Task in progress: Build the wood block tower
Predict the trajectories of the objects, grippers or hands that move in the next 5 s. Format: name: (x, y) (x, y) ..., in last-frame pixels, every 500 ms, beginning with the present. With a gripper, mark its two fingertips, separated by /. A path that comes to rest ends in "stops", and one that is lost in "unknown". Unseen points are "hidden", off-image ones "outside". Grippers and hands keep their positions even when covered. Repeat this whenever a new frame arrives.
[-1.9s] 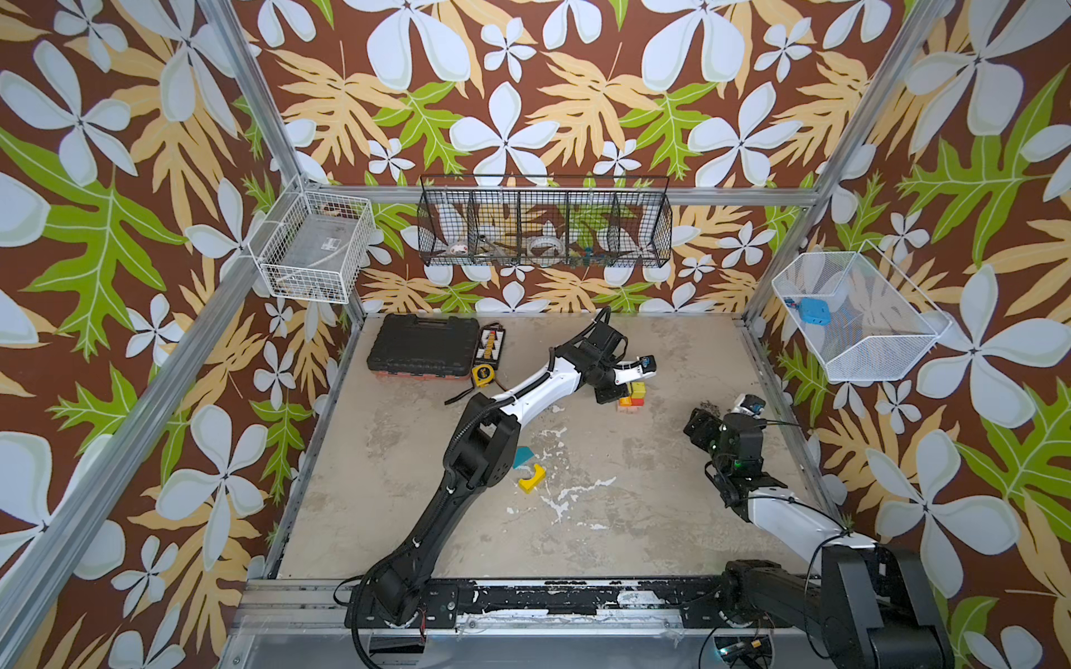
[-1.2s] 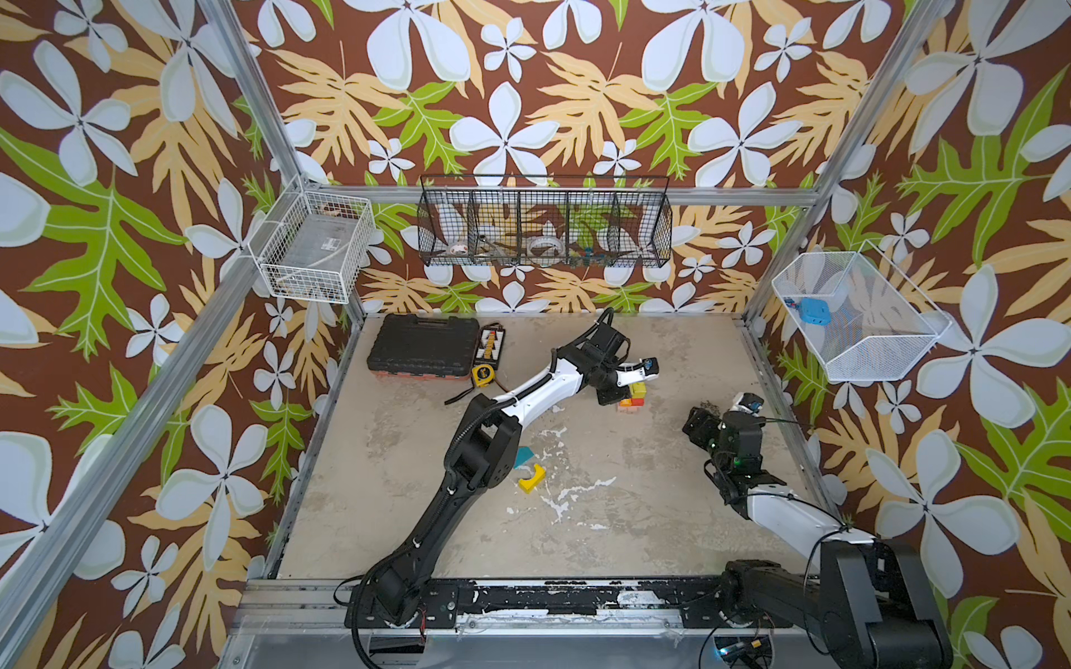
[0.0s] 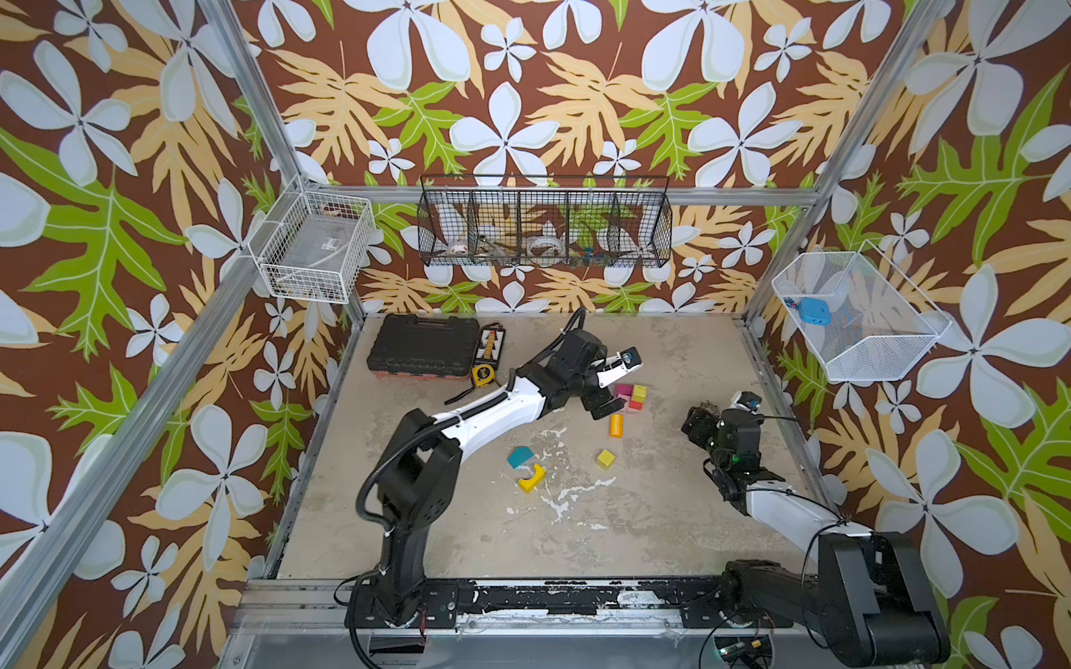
robot's left gripper: (607, 363)/(624, 402) (554, 381)/(585, 402) (581, 392)/(600, 409) (584, 398)/(601, 414) (587, 404)/(602, 418) (592, 409)/(606, 424) (601, 406)/(617, 427) (603, 411)/(623, 438) (616, 411)/(630, 443) (614, 421)/(624, 449) (614, 420)/(624, 447)
robot's right gripper: (691, 409)/(719, 426) (688, 409)/(716, 424) (674, 394)/(700, 407) (656, 389)/(678, 397) (647, 387)/(667, 394) (642, 386)/(663, 393) (652, 392)/(676, 400) stops

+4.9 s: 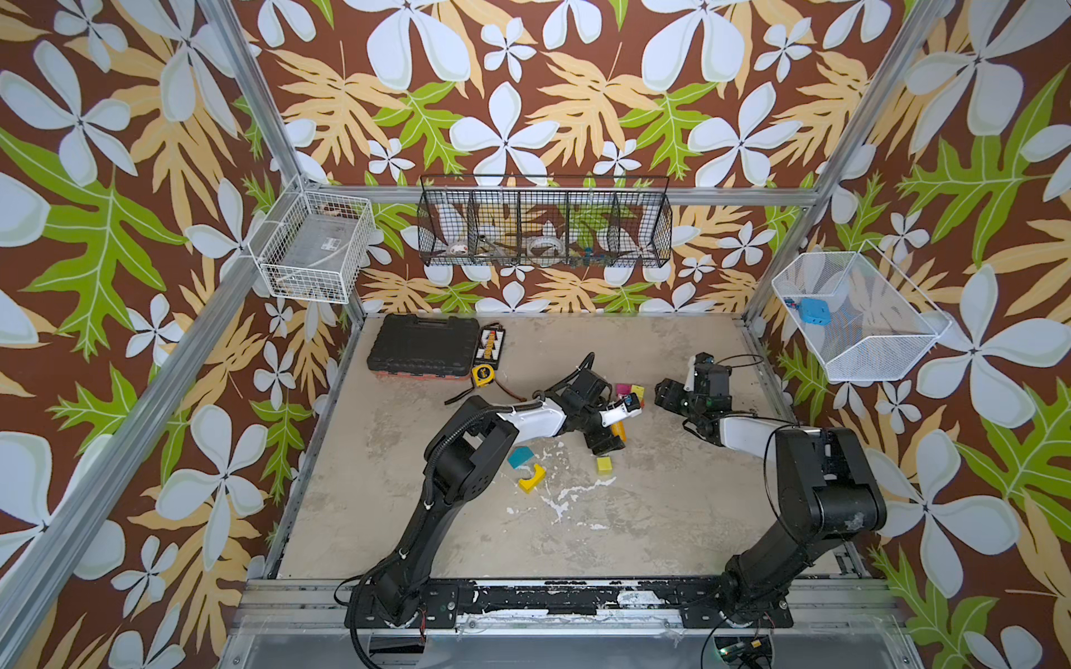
orange cylinder block: (618, 430) (618, 426) (611, 403) (614, 397) (616, 392) stops
robot's left gripper: (614, 420)/(624, 448) (616, 420)/(625, 441) (611, 394)/(618, 415) (615, 371)/(617, 393) (620, 378)/(619, 400) (625, 384)/(625, 406) (626, 384)/(626, 405) (626, 383)/(627, 405) (625, 380)/(627, 406) (621, 372)/(625, 409) (563, 347)/(591, 369)

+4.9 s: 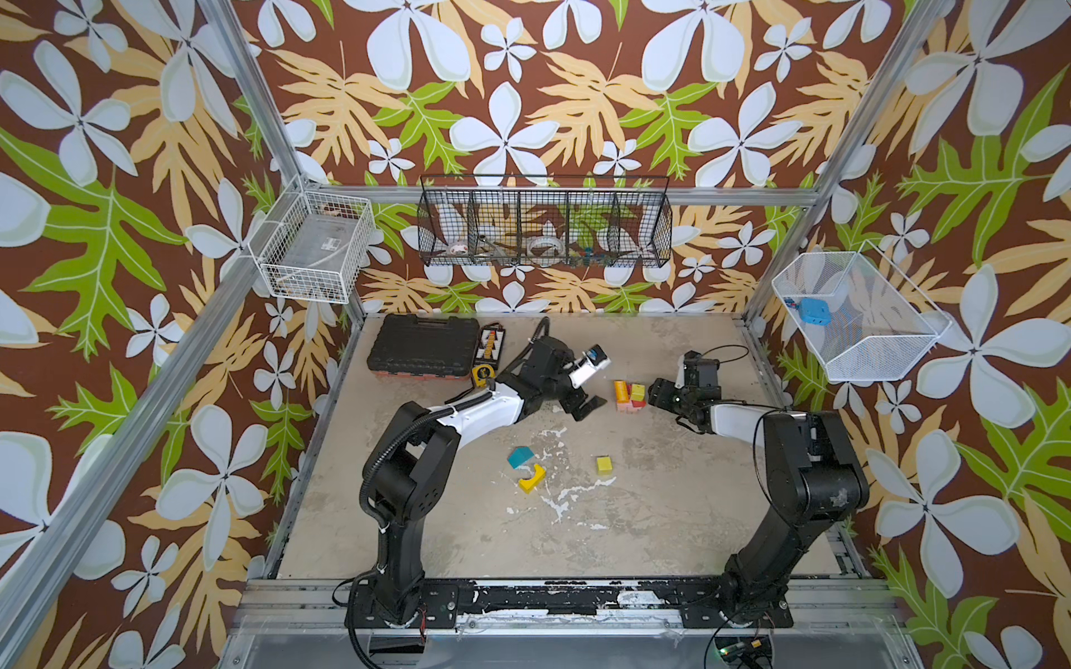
robot's left gripper: (582, 366)/(603, 399) (569, 349)/(600, 358) (576, 366)/(600, 373) (593, 371)/(616, 379) (594, 374)/(616, 381) (587, 375)/(610, 383) (583, 388)/(605, 400) (590, 392)/(607, 402) (596, 393)/(603, 398) (609, 376)/(619, 380) (615, 379)/(624, 383)

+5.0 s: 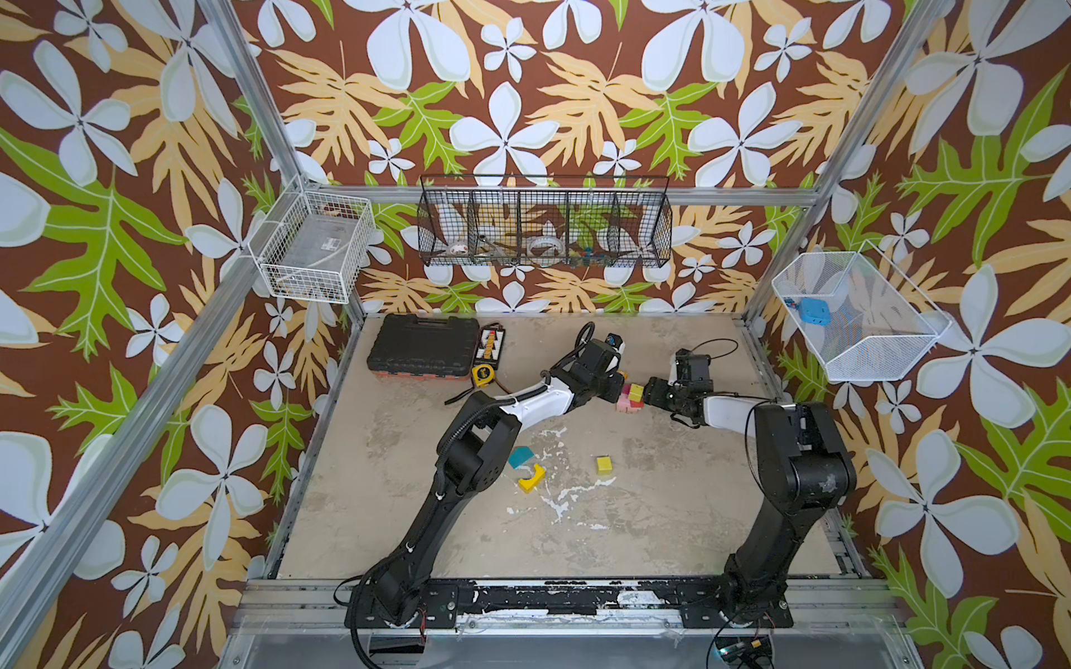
robot's left gripper: (615, 379)/(624, 383) (615, 386)/(625, 390) (618, 388)/(628, 392) (620, 389)/(631, 392) (619, 389)/(633, 394) (618, 385)/(632, 390) (593, 377)/(604, 380) (604, 376)/(614, 379) (612, 379)/(622, 382) (612, 381)/(621, 384) (613, 388)/(622, 391)

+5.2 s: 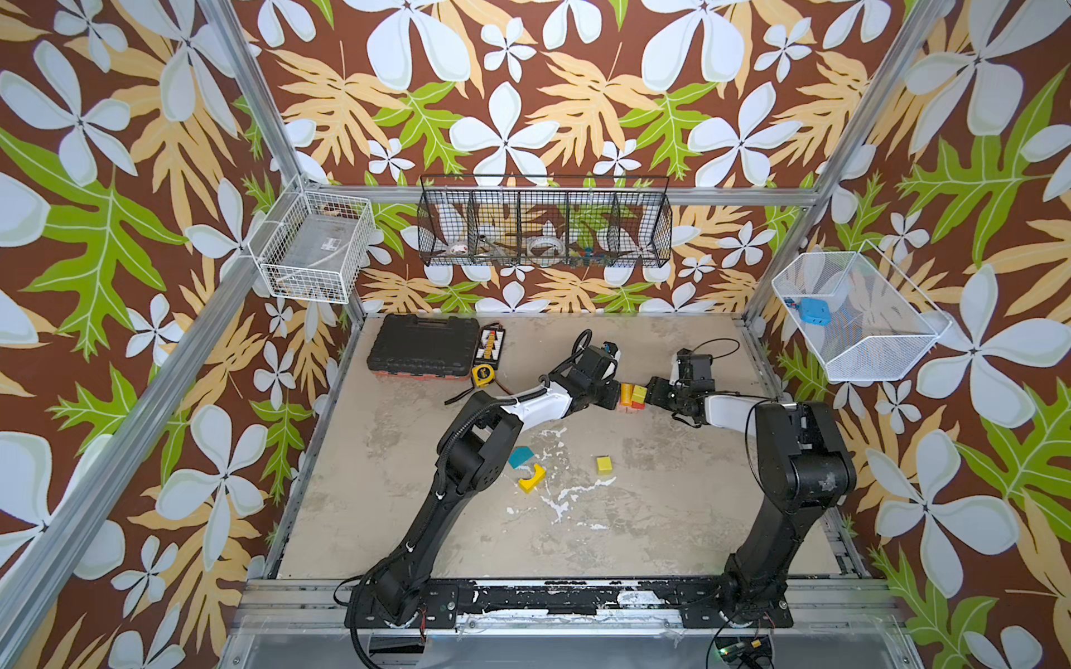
yellow cube block: (604, 463) (604, 463) (604, 463) (604, 463) (604, 463) (605, 462) (609, 438) (617, 382) (620, 375) (623, 386) (626, 388)
robot's left gripper: (612, 389)/(621, 393) (609, 380)/(620, 384) (575, 421)/(590, 435) (597, 453)/(608, 473) (601, 451)/(612, 475) (603, 457)/(611, 474) (611, 441)/(616, 453) (625, 364)/(628, 377) (624, 373)/(624, 385) (626, 382)/(625, 394) (631, 387)/(630, 398)
robot's right gripper: (644, 389)/(666, 397) (649, 391)/(672, 399) (663, 394)/(687, 406) (657, 390)/(680, 401) stops

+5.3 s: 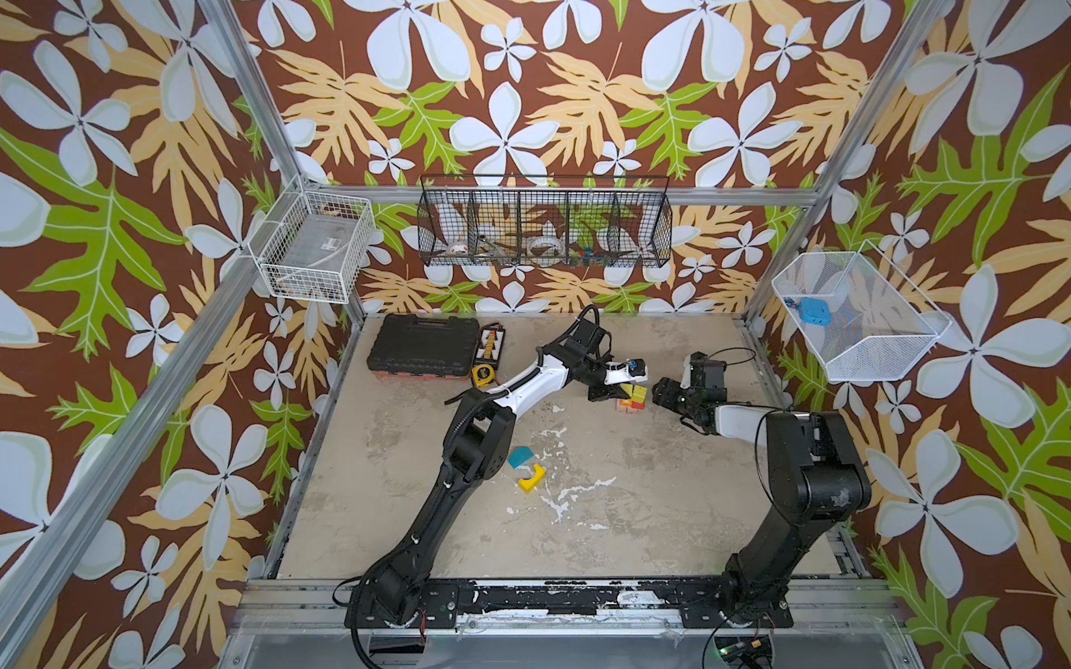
robot's left gripper: (631, 386)/(631, 397) (633, 384)/(632, 395) (633, 383)/(633, 400) (633, 367)/(635, 404) (613, 370)/(623, 407) (611, 363)/(623, 391) (612, 355)/(626, 383) (611, 355)/(626, 384) (595, 352)/(615, 385) (583, 353)/(607, 384) (585, 355)/(608, 383)

